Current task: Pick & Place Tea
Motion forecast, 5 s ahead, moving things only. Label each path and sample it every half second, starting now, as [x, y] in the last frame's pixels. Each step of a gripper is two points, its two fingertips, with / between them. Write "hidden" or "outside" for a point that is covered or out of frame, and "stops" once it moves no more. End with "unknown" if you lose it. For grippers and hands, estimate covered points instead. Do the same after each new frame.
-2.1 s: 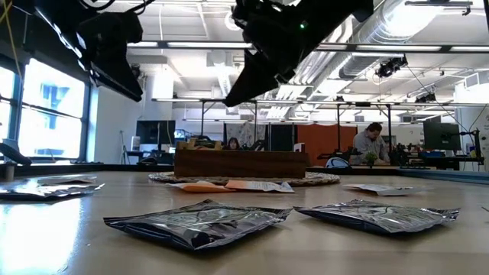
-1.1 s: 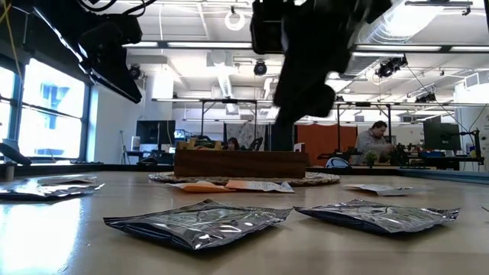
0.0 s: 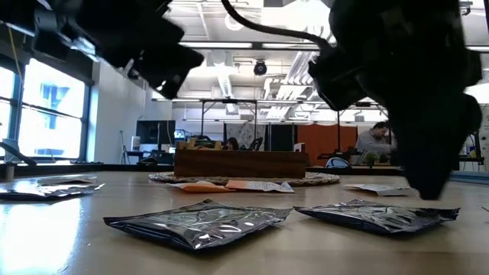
dark foil tea packet: [377, 216] [377, 216] [377, 216] [360, 212] [340, 207] [321, 205] [262, 117] [250, 113] [245, 123] [242, 137] [239, 149]
dark foil tea packet: [199, 224] [199, 224] [199, 224] [215, 221] [218, 220] [166, 212] [140, 208] stops
robot's left gripper: [200, 52]/[181, 27] [255, 139]/[241, 127] [251, 191]/[238, 195] [275, 207]/[271, 214] [276, 208]/[275, 214] [229, 203]/[221, 207] [188, 77]/[182, 66] [172, 99]/[171, 98] [173, 112]/[175, 114] [99, 63]/[102, 65] [69, 79]/[73, 78]
robot's right gripper: [424, 189]/[434, 200] [430, 209]/[439, 216] [388, 201]/[402, 211] [383, 227]/[397, 234] [317, 202]/[333, 217] [324, 212]/[325, 213] [268, 107]/[269, 108] [251, 108]/[251, 108] [246, 134]/[246, 134] [246, 143]/[247, 138] [227, 109]/[228, 102]

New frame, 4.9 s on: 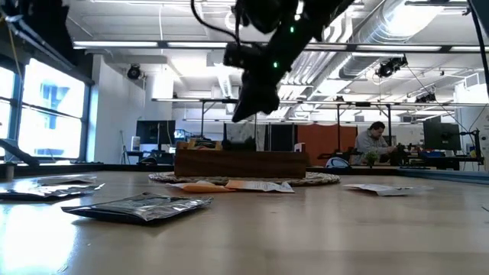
robot's left gripper: [77, 66]/[80, 64] [55, 107]/[59, 107] [61, 106]/[64, 105] [62, 105]/[66, 104] [62, 105]/[66, 104] [64, 104]/[68, 103] [65, 104]/[69, 103] [65, 104]/[69, 103] stops
robot's right gripper: [234, 120]/[236, 112] [209, 92]/[211, 91] [233, 141]/[233, 141] [239, 145]/[239, 145] [230, 137]/[230, 137] [234, 156]/[234, 156] [233, 153]/[233, 153] [231, 148]/[231, 148] [230, 143]/[230, 143] [244, 142]/[244, 142] [223, 109]/[223, 109]

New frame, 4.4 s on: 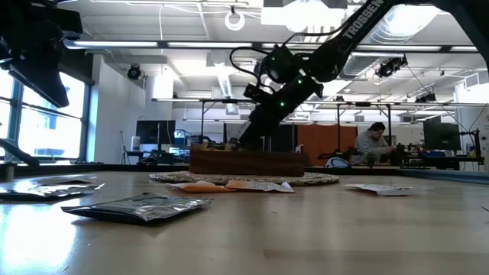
dark foil tea packet: [140, 208] [140, 208] [140, 208] [140, 208] [140, 208] [140, 208] [120, 212] [109, 214] [115, 214] [144, 210] [153, 208]
robot's left gripper: [65, 104]/[69, 103] [65, 104]/[70, 103] [73, 101]/[77, 99] [106, 81]/[104, 71] [104, 145]/[88, 135] [64, 200]/[6, 192] [96, 195]/[58, 191] [52, 101]/outside [5, 257]/outside [107, 246]/[52, 244] [116, 244]/[63, 244]
robot's right gripper: [240, 141]/[240, 141] [230, 121]/[230, 121] [199, 70]/[197, 72] [187, 127]/[196, 140] [187, 208]/[199, 210] [175, 207]/[188, 212] [167, 202]/[181, 212] [168, 202]/[181, 210] [168, 197]/[182, 205] [168, 201]/[184, 212] [184, 214]/[195, 219]

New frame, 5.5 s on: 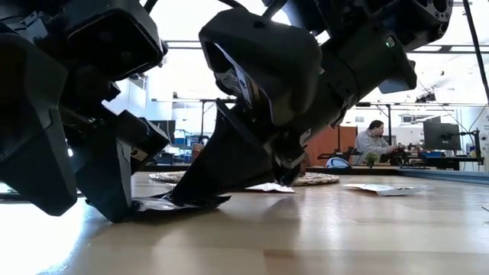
dark foil tea packet: [158, 205] [216, 105] [229, 122] [241, 140] [243, 149] stops
dark foil tea packet: [44, 191] [44, 191] [44, 191] [44, 191] [44, 191] [44, 191] [44, 191] [44, 191] [46, 191] [51, 190] [55, 189]
robot's left gripper: [119, 223]/[68, 217] [127, 58]/[104, 28] [126, 72]/[114, 57] [130, 72]/[124, 58] [125, 75]/[120, 62] [112, 96]/[107, 87] [52, 141]/[23, 133] [31, 186]/outside [38, 189]/[12, 199] stops
robot's right gripper: [185, 208]/[185, 209] [229, 96]/[229, 96] [247, 114]/[247, 114] [249, 134]/[249, 134] [245, 141]/[244, 137] [199, 104]/[201, 103] [132, 129]/[139, 133] [83, 171]/[95, 173] [93, 184]/[106, 190] [86, 177]/[95, 182] [95, 175]/[110, 180]

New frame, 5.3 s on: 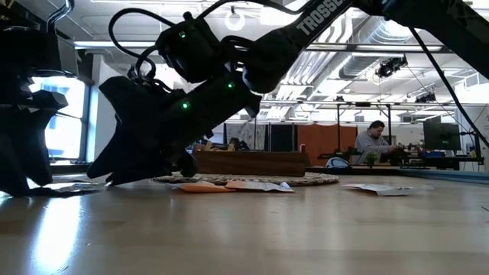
dark foil tea packet: [58, 189] [70, 187] [83, 185] [134, 162] [186, 138] [221, 138] [242, 132] [243, 132] [244, 136] [242, 113] [243, 143]
robot's left gripper: [45, 186]/[23, 197] [64, 177]/[48, 188] [62, 178]/[46, 189] [77, 186]/[67, 197] [69, 175]/[60, 183] [71, 173]/[63, 181] [65, 175]/[58, 183] [52, 179]/[47, 186] [53, 178]/[48, 186] stops
robot's right gripper: [88, 176]/[106, 184] [87, 180]/[101, 186] [111, 196]/[122, 198] [112, 191]/[113, 191] [187, 115]/[187, 115] [234, 118]/[234, 118] [239, 122]/[239, 122] [245, 125]/[245, 125] [245, 118]/[245, 118] [242, 97]/[242, 97] [240, 127]/[240, 127]

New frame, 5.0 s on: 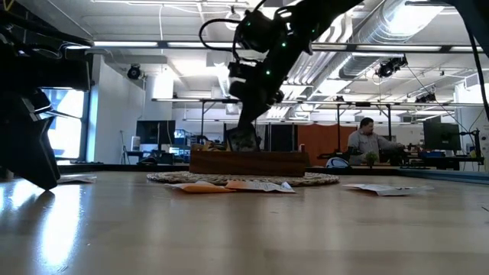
dark foil tea packet: [243, 142] [245, 157] hidden hidden hidden hidden hidden hidden hidden hidden hidden
dark foil tea packet: hidden hidden hidden hidden [9, 186] [57, 188] [83, 189] [95, 189] [107, 188] [115, 186] [121, 184]
robot's left gripper: [56, 178]/[52, 186] [55, 179]/[51, 186] [3, 132]/[1, 136] outside outside [41, 191]/[32, 184] [95, 183]/[86, 172] [56, 136]/[40, 123] [55, 204]/[45, 204] [82, 203]/[77, 204] [78, 209]/[73, 210]
robot's right gripper: [241, 127]/[241, 127] [246, 133]/[248, 132] [217, 110]/[222, 110] [183, 112]/[188, 113] [175, 102]/[181, 104] [171, 98]/[178, 101] [157, 132]/[167, 136] [136, 162]/[146, 165] [133, 184]/[144, 186] [127, 184]/[139, 189] [134, 185]/[145, 188]

